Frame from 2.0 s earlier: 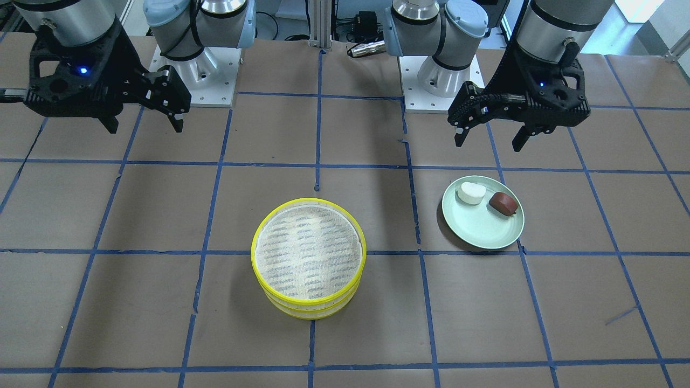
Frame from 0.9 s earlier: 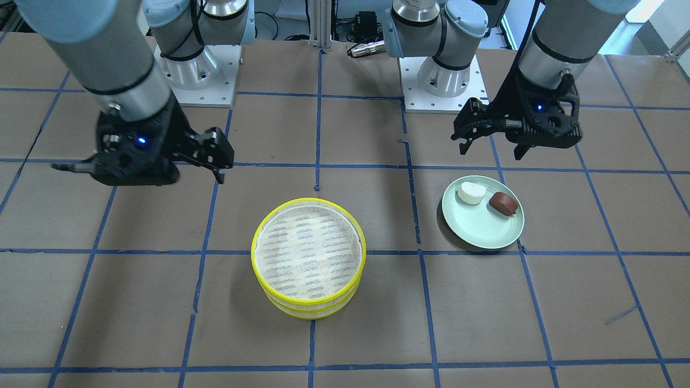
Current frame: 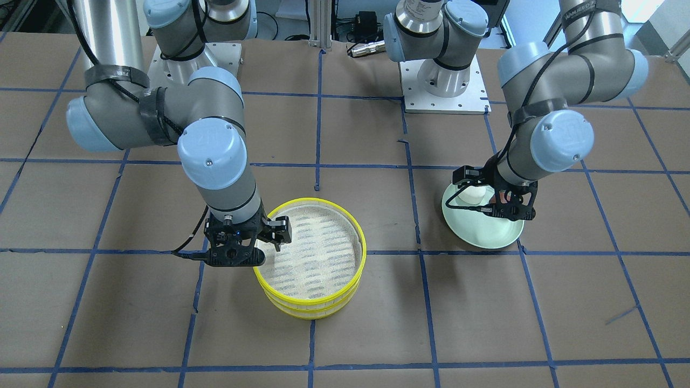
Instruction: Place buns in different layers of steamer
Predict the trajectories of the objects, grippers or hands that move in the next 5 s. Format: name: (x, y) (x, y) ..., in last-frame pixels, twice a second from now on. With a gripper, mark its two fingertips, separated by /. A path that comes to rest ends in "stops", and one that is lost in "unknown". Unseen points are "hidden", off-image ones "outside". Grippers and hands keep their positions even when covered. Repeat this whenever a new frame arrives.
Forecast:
yellow-rimmed steamer layer: (308, 253) (310, 249) (283, 229) (233, 204) (206, 199) (179, 193) (167, 191) (168, 191) (174, 192) (197, 197) (254, 218)
white bun: (470, 193) (470, 193) hidden hidden hidden hidden hidden hidden hidden hidden (343, 246)
robot's left gripper: (499, 187)/(461, 184) (489, 192)/(453, 189) (491, 194)/(456, 191) (485, 194)/(453, 191) (478, 194)/(459, 192) (477, 200)/(472, 200) (473, 209)/(467, 209) (391, 228)/(387, 227) (330, 252)/(324, 253) (369, 255)/(330, 254) (476, 243)/(430, 239)
robot's right gripper: (277, 245)/(236, 246) (265, 249)/(253, 249) (251, 228)/(247, 228) (168, 204)/(164, 204) (111, 196)/(106, 197) (107, 196)/(102, 196) (108, 195)/(103, 196) (109, 195)/(104, 195) (111, 195)/(106, 196) (117, 195)/(112, 196) (192, 215)/(188, 215)

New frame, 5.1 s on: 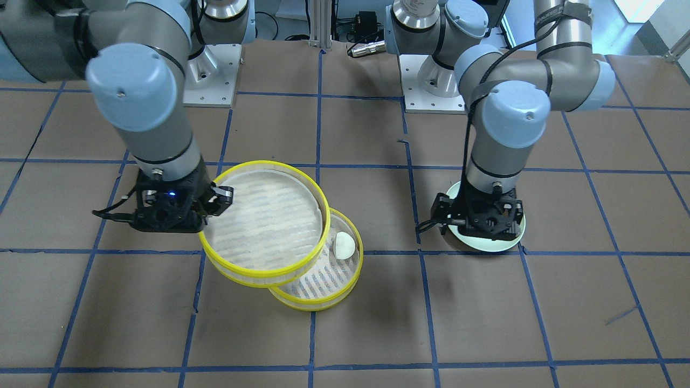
yellow-rimmed steamer layer: (265, 223) (301, 234) (317, 241) (316, 244) (314, 245) (311, 245) stops
brown bun: hidden (502, 204) (502, 204) (502, 204) (494, 208) (484, 213) (465, 219) (414, 230) (363, 241) (324, 253) (307, 264)
robot's left gripper: (485, 239)/(440, 234) (523, 209)/(484, 206) (523, 204)/(486, 202) (516, 205)/(487, 204) (508, 210)/(504, 210) (506, 216)/(501, 216) (473, 215)/(469, 214) (428, 219)/(424, 219) (348, 227)/(344, 227) (341, 234)/(310, 234) (397, 235)/(350, 228)
robot's right gripper: (203, 218)/(198, 218) (255, 232)/(252, 232) (264, 239)/(260, 239) (262, 242)/(258, 242) (262, 242)/(258, 242) (257, 243)/(253, 243) (256, 242)/(251, 242) (254, 241)/(228, 241) (202, 171)/(149, 172) (190, 123)/(131, 126) (190, 120)/(130, 122)

